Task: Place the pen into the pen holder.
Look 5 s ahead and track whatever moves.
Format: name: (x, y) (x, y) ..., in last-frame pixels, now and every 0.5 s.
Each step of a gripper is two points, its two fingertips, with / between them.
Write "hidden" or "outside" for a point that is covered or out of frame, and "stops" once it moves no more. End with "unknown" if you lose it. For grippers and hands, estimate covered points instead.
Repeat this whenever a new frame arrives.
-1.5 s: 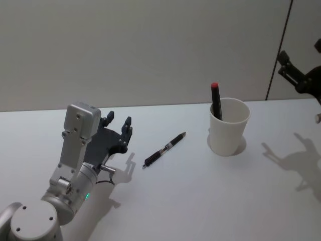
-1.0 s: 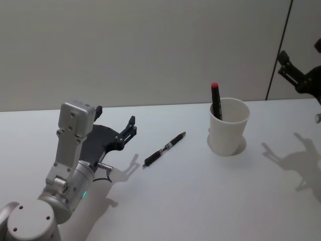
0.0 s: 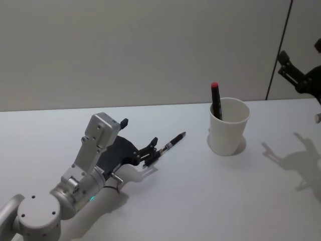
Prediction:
robot's left gripper: (126, 122)/(154, 141) (133, 132)/(159, 150) (136, 144)/(161, 162) (136, 146)/(161, 164) (136, 151)/(161, 167) (135, 153)/(161, 167) (137, 154)/(159, 166) (138, 154)/(159, 166) (139, 155)/(158, 165) (141, 156)/(156, 165) (142, 157)/(155, 164)

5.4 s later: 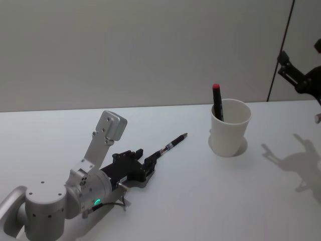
black ballpoint pen: (165, 149) (165, 149) (163, 149) (158, 143) (144, 120) (126, 77) (107, 22) hidden hidden hidden hidden
robot's left gripper: (143, 157)/(154, 163) (144, 158)/(152, 163) (144, 159)/(151, 162) (144, 158)/(149, 161) (129, 134)/(134, 137) (109, 90)/(115, 92) (91, 40)/(98, 41) outside outside outside outside
robot's right gripper: (281, 54)/(317, 42) (281, 54)/(317, 42) (281, 54)/(317, 42) (281, 54)/(317, 42) (281, 54)/(317, 42) (281, 54)/(317, 42) (281, 54)/(317, 42) (281, 54)/(317, 42) (281, 54)/(317, 42) (281, 54)/(317, 42) (279, 46)/(313, 35)

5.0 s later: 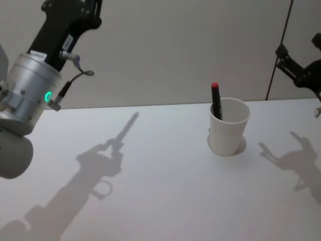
black ballpoint pen: hidden (120, 0) (140, 3) (144, 7) stops
robot's left gripper: outside (113, 14)/(120, 16) (126, 32)/(134, 34) (129, 36)/(137, 38) stops
robot's right gripper: (279, 46)/(313, 35) (273, 14)/(302, 9) outside outside outside/(203, 3) outside outside outside outside outside outside

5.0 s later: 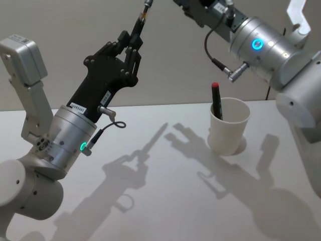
black ballpoint pen: (145, 9) (145, 9) (145, 9) (145, 9) (145, 9) (145, 8) (144, 8) (150, 6) (168, 1) (213, 0) (240, 8)
robot's left gripper: (130, 38)/(138, 40) (130, 38)/(138, 40) (130, 38)/(138, 40) (130, 38)/(138, 40) (130, 38)/(138, 40) (130, 38)/(138, 40) (130, 38)/(139, 40) (123, 34)/(149, 41) (117, 34)/(154, 43) (104, 25)/(140, 36) (75, 1)/(114, 13)

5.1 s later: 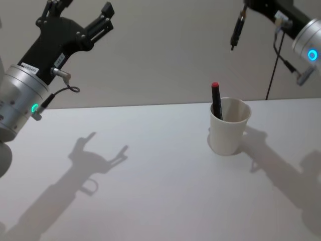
black ballpoint pen: (244, 10) (238, 26) (230, 37) (231, 46) (231, 62) (220, 105) (219, 119) stops
black marker with red end: (218, 111) (218, 111) (218, 112) (217, 112) (217, 113) (216, 113) (221, 110) (228, 111) (234, 113) (237, 113) (237, 113)
robot's left gripper: outside/(110, 10) outside/(103, 4) outside/(101, 2) outside/(100, 2) outside/(100, 1) outside/(100, 1) outside/(100, 1) outside/(100, 1) outside/(104, 6) (105, 47)/(140, 61) (132, 83)/(164, 100)
robot's right gripper: outside (231, 7)/(236, 6) (211, 27)/(216, 26) (219, 32)/(224, 31) (226, 37)/(231, 36) (221, 41)/(236, 38) (213, 44)/(244, 38) (213, 45)/(245, 38) (214, 47)/(246, 40) (225, 69)/(258, 60) (237, 92)/(270, 82)

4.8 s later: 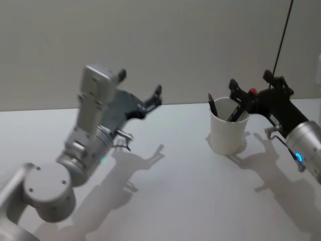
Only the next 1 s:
robot's left gripper: (126, 76)/(159, 92) (133, 85)/(165, 101) (133, 84)/(165, 101)
robot's right gripper: (232, 82)/(265, 73) (244, 105)/(278, 95) (247, 111)/(281, 100)

